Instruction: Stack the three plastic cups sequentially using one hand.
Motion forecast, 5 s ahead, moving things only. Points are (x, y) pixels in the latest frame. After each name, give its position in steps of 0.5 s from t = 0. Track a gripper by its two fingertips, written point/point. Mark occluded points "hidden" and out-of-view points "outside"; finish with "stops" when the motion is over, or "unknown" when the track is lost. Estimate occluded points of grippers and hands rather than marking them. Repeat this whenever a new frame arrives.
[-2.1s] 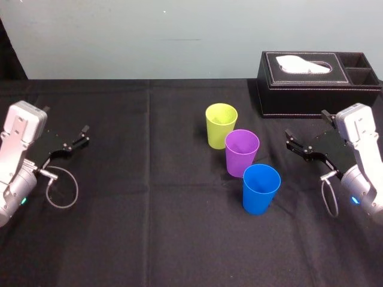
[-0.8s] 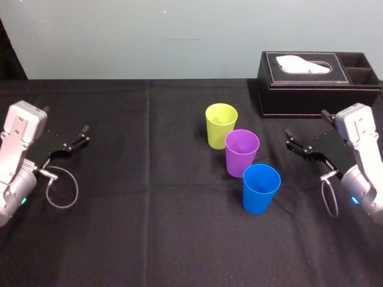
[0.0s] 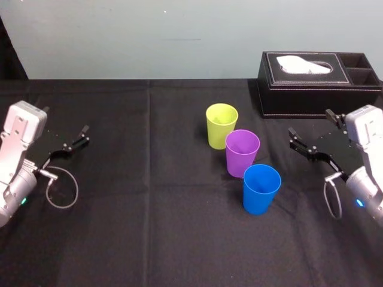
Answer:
robot's right gripper: (291, 129)/(325, 113) (305, 148)/(339, 133) (309, 194)/(340, 175) (292, 225)/(321, 203) (282, 222)/(311, 200) (268, 218)/(297, 195) (257, 212)/(287, 190) (252, 204)/(282, 184) (248, 198)/(278, 180) (242, 198)/(272, 179) (238, 194)/(268, 176)

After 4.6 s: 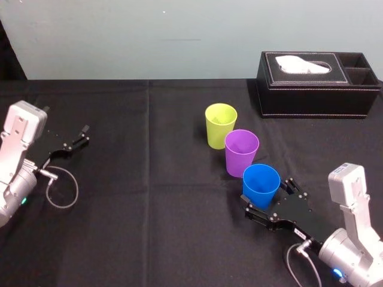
blue plastic cup: (260, 189) (260, 189) (260, 189) (259, 188) (259, 184) (262, 168) (264, 145) (257, 117) (250, 104) (244, 96) (234, 92)
robot's right gripper: (242, 198)/(271, 179) (238, 194)/(268, 176) (240, 192)/(266, 177) (242, 191)/(264, 178) (241, 190)/(262, 174) (245, 176)/(266, 159) (247, 149)/(268, 133) (240, 117)/(261, 103) (234, 105)/(255, 93) (227, 97)/(248, 84) (218, 92)/(238, 80)

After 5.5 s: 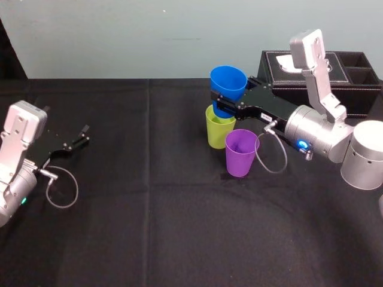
blue plastic cup: (227, 91) (226, 96) (225, 99) (224, 100) (223, 100) (222, 100) (222, 105) (221, 112) (221, 120) stops
robot's right gripper: (212, 93)/(232, 81) (211, 97)/(231, 85) (211, 99)/(231, 88) (210, 99)/(230, 88) (209, 97)/(229, 86) (209, 98)/(228, 87) (207, 100)/(226, 90) (204, 102)/(231, 88) (213, 101)/(240, 86) (244, 141)/(272, 124) (253, 182)/(282, 163)

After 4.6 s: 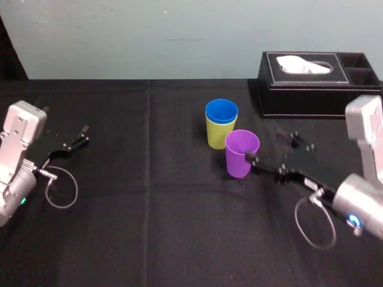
robot's right gripper: (246, 153)/(275, 135) (253, 184)/(282, 166) (243, 186)/(272, 167) (236, 183)/(264, 164) (234, 176)/(262, 160) (231, 170)/(259, 154) (227, 166)/(255, 150) (224, 162)/(252, 147) (221, 157)/(249, 141) (221, 156)/(247, 142) (224, 154)/(244, 143)

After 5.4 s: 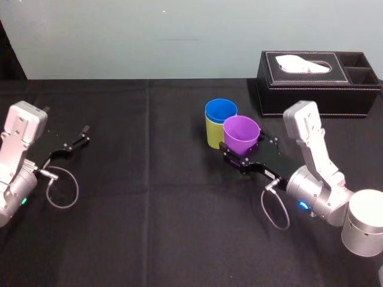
purple plastic cup: (241, 140) (236, 122) (232, 103) (228, 85) (225, 90) (224, 93) (224, 100) (223, 106) (222, 112) (221, 117) (221, 117)
robot's right gripper: (221, 144)/(241, 131) (216, 109)/(237, 94) (210, 94)/(230, 80) (209, 89)/(229, 76) (207, 93)/(226, 81) (207, 97)/(226, 85) (205, 98)/(227, 84) (204, 100)/(230, 83) (223, 89)/(252, 73) (257, 109)/(287, 94) (255, 135)/(284, 121)

